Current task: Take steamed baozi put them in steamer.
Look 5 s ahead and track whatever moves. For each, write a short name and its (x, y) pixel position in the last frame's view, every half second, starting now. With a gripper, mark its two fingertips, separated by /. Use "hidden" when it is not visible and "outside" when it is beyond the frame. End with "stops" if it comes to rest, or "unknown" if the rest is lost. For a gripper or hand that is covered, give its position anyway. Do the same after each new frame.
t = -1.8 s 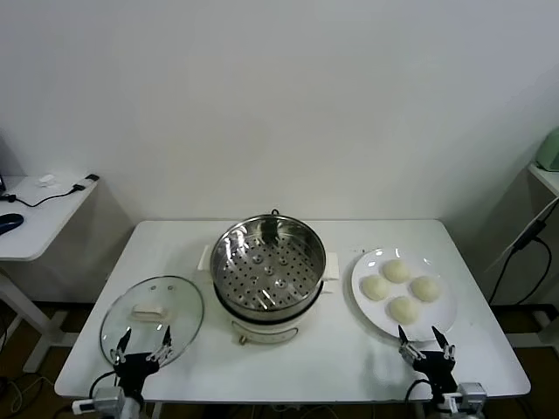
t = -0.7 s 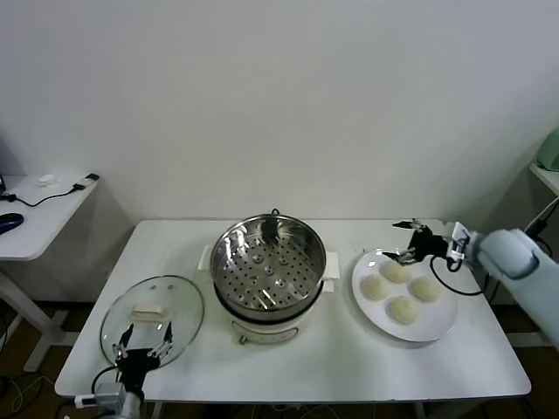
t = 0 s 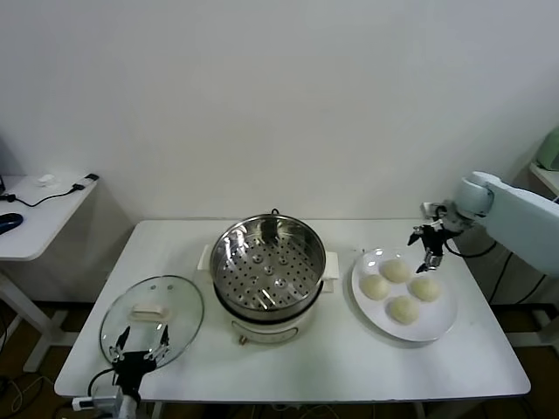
white baozi: (396, 271) (395, 271) (394, 269) (391, 248) (323, 220) (290, 235) (277, 243) (271, 245) stops
robot's right gripper: (411, 248)/(417, 276) (401, 255)/(404, 281) (398, 262)/(399, 281) (386, 227)/(391, 245) (301, 208)/(320, 225) (277, 234)/(299, 242) (263, 239)/(285, 246) (256, 236)/(286, 247) (320, 196)/(346, 218) (387, 246)/(400, 276) (384, 266)/(390, 295)

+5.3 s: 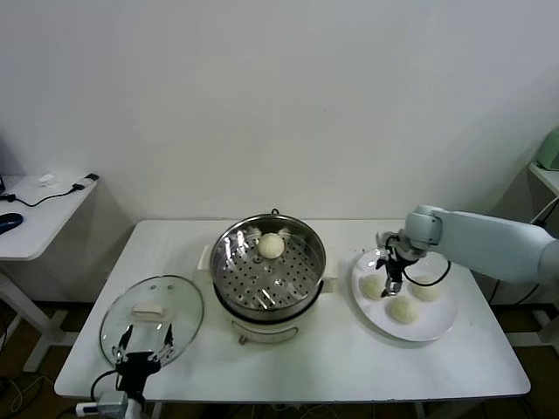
white baozi: (375, 287) (375, 286) (328, 254) (280, 222) (249, 254) (242, 266) stops
white baozi: (404, 309) (404, 309) (404, 309) (404, 309) (404, 309) (404, 309) (404, 309) (404, 309) (404, 309) (402, 302) (397, 286)
robot's left gripper: (132, 326)/(170, 324) (130, 325)/(168, 323) (130, 323)/(169, 321) (134, 317)/(173, 316) (138, 316)/(176, 315) (139, 315)/(177, 314) (138, 314)/(177, 313) (137, 314)/(176, 314) (135, 319)/(174, 318) stops
robot's right gripper: (379, 271)/(383, 299) (377, 275)/(379, 296) (361, 227)/(366, 249) (274, 218)/(277, 243) (249, 250)/(251, 274) (243, 254)/(244, 282) (289, 221)/(296, 251) (392, 249)/(401, 280) (409, 285)/(416, 316) (403, 294)/(409, 323) (400, 293)/(406, 316)

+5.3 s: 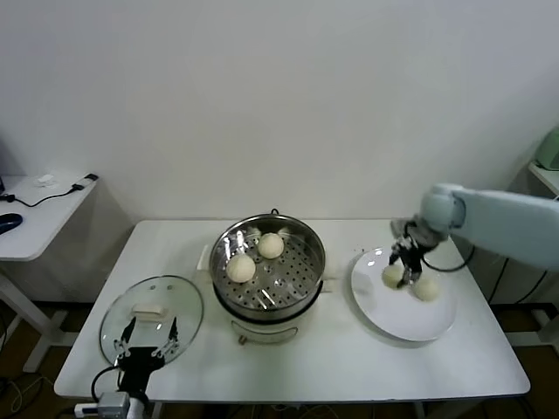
white baozi: (395, 276) (312, 224) (271, 274) (264, 294) stops
white baozi: (425, 288) (425, 288) (425, 288) (425, 288) (425, 288) (425, 288) (425, 288) (425, 288) (414, 272) (396, 245) (338, 230)
robot's right gripper: (388, 256)/(396, 278) (293, 220)/(316, 239) (258, 273)/(286, 280) (249, 297)/(279, 300) (260, 266)/(296, 273) (374, 210)/(399, 235) (425, 252)/(439, 281) (429, 271)/(439, 299) (427, 278)/(433, 300) (411, 249)/(416, 269) (335, 212)/(339, 235)

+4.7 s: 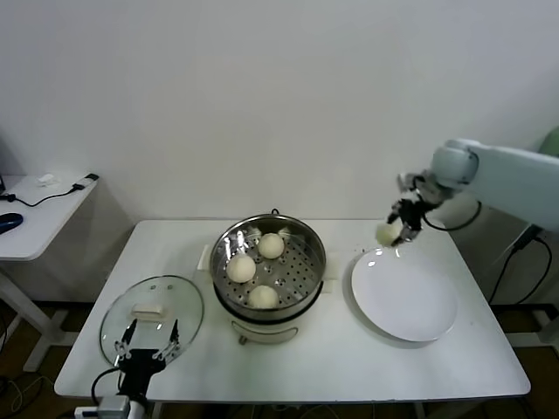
white baozi: (389, 235) (309, 229) (296, 260) (296, 268) stops
robot's left gripper: (136, 320)/(176, 320) (140, 314)/(179, 314) (139, 312)/(178, 312) (138, 312)/(177, 312) (137, 308)/(177, 308) (135, 296)/(175, 295) (125, 287)/(166, 287) (111, 287)/(154, 290) (105, 291)/(142, 302) (130, 306)/(145, 324) (134, 301)/(146, 320)
robot's right gripper: (385, 223)/(390, 244) (308, 221)/(313, 244) (301, 250)/(304, 272) (297, 253)/(301, 281) (290, 213)/(290, 243) (337, 144)/(317, 169) (391, 174)/(361, 189) (420, 282)/(388, 286) (420, 314)/(388, 315) (427, 309)/(394, 310) (431, 306)/(397, 307)

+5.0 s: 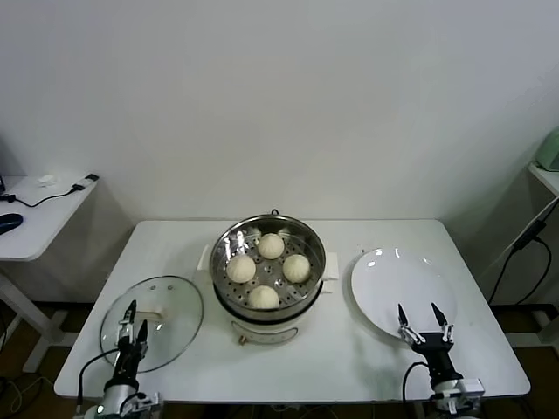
glass lid with white handle: (151, 324) (151, 324) (151, 324) (136, 303) (121, 282) (186, 264) (258, 256) (271, 261) stops
robot's left gripper: (134, 301)/(146, 320) (135, 291)/(145, 308) (139, 300)/(142, 306) (132, 297)/(133, 299) (102, 258)/(104, 260) (167, 236)/(169, 238) (238, 227)/(240, 229) (260, 230)/(261, 232) (256, 232)/(256, 235) (256, 233)/(257, 238) (256, 228)/(265, 249)
robot's right gripper: (431, 306)/(397, 307) (430, 306)/(397, 306) (428, 306)/(394, 307) (431, 304)/(397, 306) (432, 304)/(398, 307) (432, 307)/(398, 310) (439, 309)/(405, 312) (443, 307)/(408, 309) stops

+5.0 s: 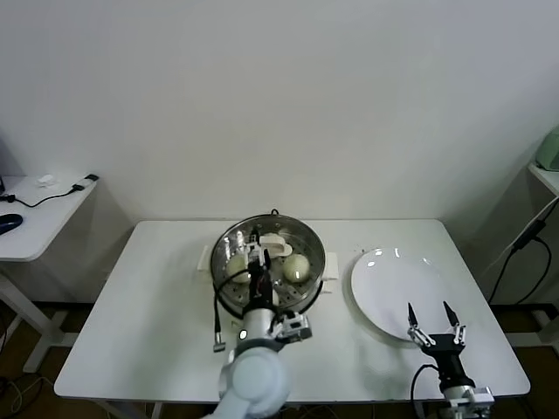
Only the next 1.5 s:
robot's left gripper: (256, 228)/(265, 249) (193, 239)/(228, 255) (145, 281)/(183, 283) (136, 309)/(172, 307)

